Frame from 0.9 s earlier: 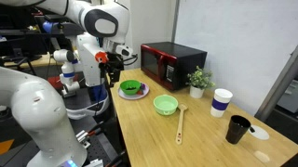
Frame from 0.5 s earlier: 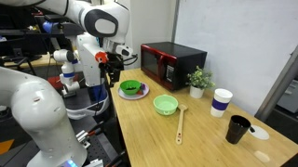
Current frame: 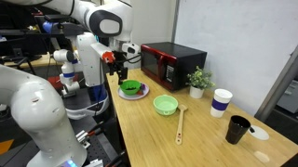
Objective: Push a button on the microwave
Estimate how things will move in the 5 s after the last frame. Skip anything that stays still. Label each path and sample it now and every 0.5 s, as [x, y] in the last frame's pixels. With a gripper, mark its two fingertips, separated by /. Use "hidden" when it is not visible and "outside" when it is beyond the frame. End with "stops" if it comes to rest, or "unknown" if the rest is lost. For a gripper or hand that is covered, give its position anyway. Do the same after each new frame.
gripper: [120, 84]/[112, 76] [142, 73]/[132, 66] [162, 74]/[152, 69] [165, 84]/[155, 80] [163, 84]/[159, 82] [162, 83]/[161, 83] [163, 82]/[162, 82] [163, 82]/[162, 82] [164, 82]/[164, 82] [166, 83]/[166, 83] [168, 83]/[168, 83]

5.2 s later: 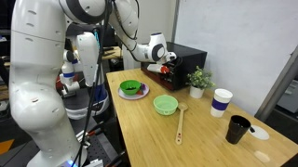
gripper: [168, 82]/[168, 82] [170, 80]/[170, 80] [170, 81]/[170, 81] [170, 81]/[170, 81] [170, 81]/[170, 81] [170, 81]/[170, 81] [162, 85]/[162, 85] [154, 83]/[154, 83] [143, 82]/[143, 82] [141, 82]/[141, 82] unknown

